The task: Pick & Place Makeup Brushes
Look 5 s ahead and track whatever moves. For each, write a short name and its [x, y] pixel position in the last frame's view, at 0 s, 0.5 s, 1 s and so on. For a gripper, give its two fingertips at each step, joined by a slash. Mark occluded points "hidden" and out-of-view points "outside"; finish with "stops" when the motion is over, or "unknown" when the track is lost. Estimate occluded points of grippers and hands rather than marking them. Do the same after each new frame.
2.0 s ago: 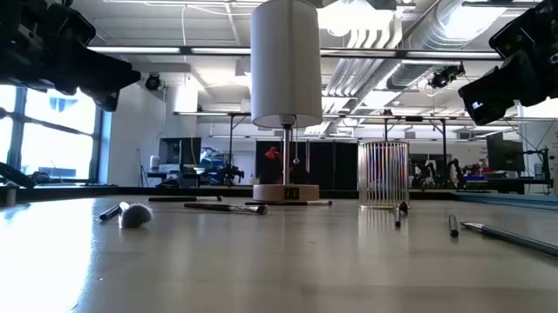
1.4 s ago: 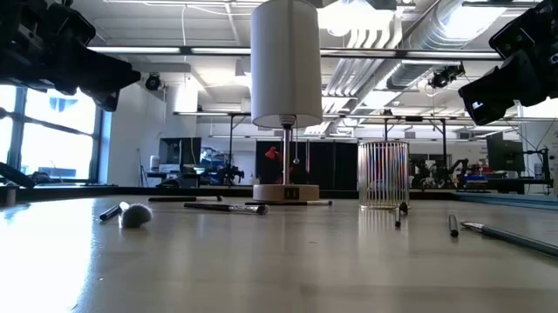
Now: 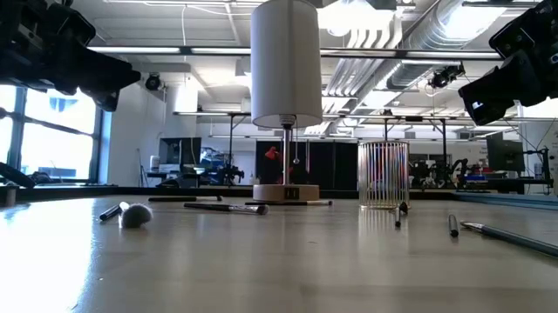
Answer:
large fluffy powder brush: [132, 214] [132, 214] [132, 214] [132, 214] [132, 214] [132, 214] [171, 182] [270, 103] [349, 23] [357, 13] [354, 16]
slim black makeup brush: [112, 212] [112, 212] [112, 212] [112, 212] [112, 212] [112, 212] [101, 212] [76, 213] [60, 214] [72, 213] [89, 212]
robot's left gripper: [138, 80]/[130, 74] [138, 74]/[131, 68] [143, 49]/[143, 49] [175, 77]/[174, 77] [149, 167]/[124, 170] [149, 205]/[120, 212] [129, 238]/[123, 240] [303, 88]/[303, 88] outside outside outside
robot's right gripper: [463, 91]/[463, 91] [463, 91]/[463, 91] [463, 91]/[462, 91] [462, 90]/[462, 90] [462, 90]/[462, 90] [462, 90]/[462, 90] [462, 90]/[462, 90] [462, 92]/[462, 92] [462, 94]/[462, 94] [460, 88]/[460, 88] [426, 38]/[425, 39]

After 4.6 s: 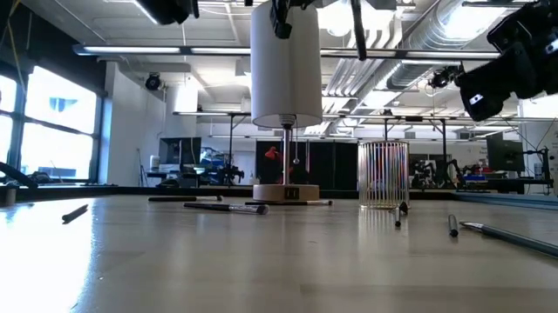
large fluffy powder brush: [356, 14] [354, 16] [355, 16] [361, 14] [370, 45] [378, 86] [377, 145] [378, 167] stops
slim black makeup brush: [76, 213] [92, 212] [108, 211] [128, 211] [150, 211] [170, 211] [182, 210] [177, 210] stops
robot's left gripper: outside outside outside outside outside [263, 29]/[272, 12] [235, 89]/[245, 74] [211, 96]/[219, 87] [201, 79]/[201, 79] [172, 53]/[172, 53] [165, 53]/[165, 53]
robot's right gripper: [456, 77]/[456, 77] [415, 37]/[414, 40] outside/[347, 9] outside [347, 39]/[347, 43] [358, 85]/[359, 86] [357, 117]/[360, 121] [365, 61]/[365, 64] [396, 59]/[396, 59] [398, 96]/[398, 96] [437, 191]/[454, 191]

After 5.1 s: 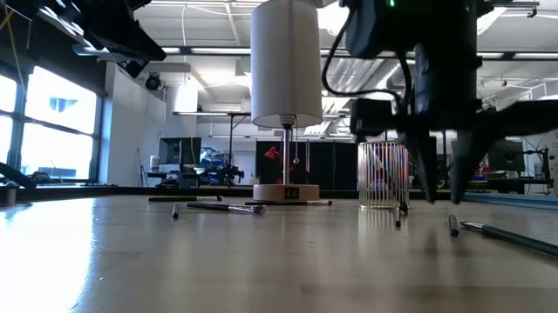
thin black detail brush: [453, 225] [463, 225] [480, 223] [488, 221] [485, 205] [427, 138] [374, 84] [370, 123] [369, 166] stops
black brush with pointed silver ferrule: [512, 238] [519, 239] [530, 240] hidden hidden hidden hidden hidden hidden hidden hidden
robot's left gripper: [164, 54]/[164, 54] [164, 55]/[164, 55] [164, 55]/[164, 55] [164, 55]/[164, 55] [165, 54]/[165, 54] [177, 46]/[177, 46] [208, 32]/[208, 32] [223, 46]/[223, 46] [225, 44]/[225, 44] [225, 48]/[225, 48] [214, 72]/[216, 70]
robot's right gripper: [435, 205]/[455, 206] [437, 222]/[454, 223] [436, 219]/[437, 219] [411, 214]/[411, 214] [403, 177]/[403, 177] [375, 54]/[375, 54] [352, 46]/[352, 46] [367, 88]/[367, 88] [362, 97]/[363, 100] [401, 76]/[402, 76] [476, 142]/[476, 142]

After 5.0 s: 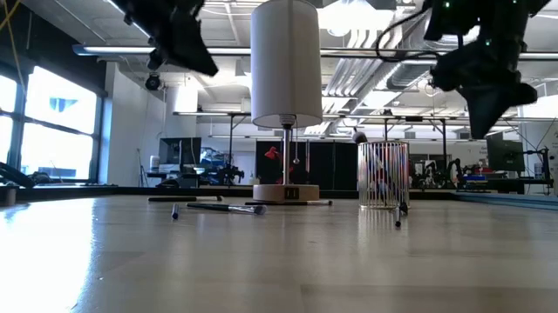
small black eyeshadow brush: [185, 199] [185, 199] [185, 199] [185, 199] [185, 199] [178, 199] [187, 135] [203, 56] hidden hidden hidden
robot's left gripper: [214, 72]/[216, 70] [213, 144]/[218, 144] [210, 177]/[215, 176] [216, 186]/[220, 186] [216, 192]/[218, 193] [213, 193]/[213, 194] [175, 168]/[175, 168] [212, 28]/[212, 28] outside outside outside
robot's right gripper: [476, 142]/[476, 142] [433, 142]/[434, 142] [422, 137]/[422, 137] [415, 134]/[415, 134] [415, 134]/[415, 134] [415, 134]/[415, 134] [421, 135]/[421, 135] [375, 63]/[375, 63] outside outside outside

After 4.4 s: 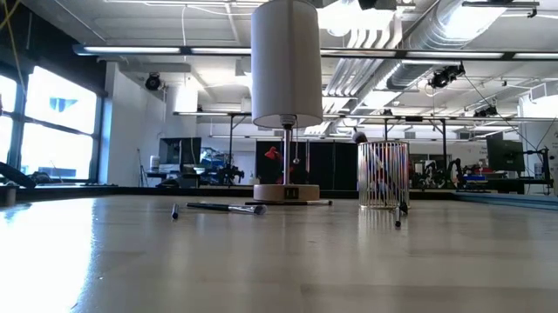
small black eyeshadow brush: hidden hidden hidden [369, 51] [390, 132] [389, 170] stops
robot's left gripper: outside outside outside outside outside [257, 27]/[265, 17] [199, 79]/[209, 70] [165, 131]/[180, 127] [160, 191]/[180, 188] [162, 208]/[183, 205] [165, 209]/[177, 207]
robot's right gripper: outside outside outside [365, 40]/[365, 41] [385, 112]/[386, 113] [374, 80]/[378, 86] [417, 78]/[417, 78] [468, 138]/[468, 138] [472, 145]/[472, 145] [472, 145]/[472, 145] [467, 143]/[467, 143]

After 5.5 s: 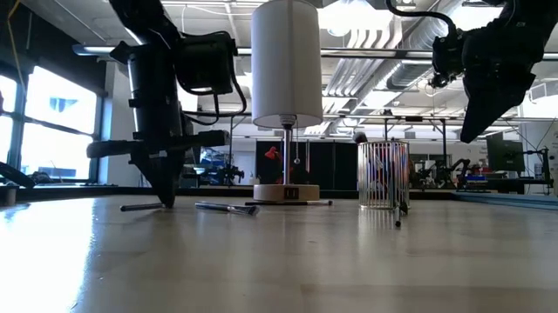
slim black makeup brush: [146, 207] [221, 115] [296, 23] hidden [355, 11] [376, 62] [388, 141] [377, 167] stops
robot's left gripper: [169, 207]/[169, 207] [236, 106]/[236, 106] outside outside outside outside outside [304, 8]/outside [263, 63]/[267, 58] [238, 102]/[241, 99] [243, 99]/[245, 96]
robot's right gripper: [463, 141]/[463, 142] [403, 101]/[404, 104] outside/[340, 5] outside outside [361, 35]/[361, 36] [366, 106]/[367, 107] [371, 81]/[373, 86] [443, 102]/[443, 102] [504, 163]/[504, 163] [548, 184]/[548, 184]

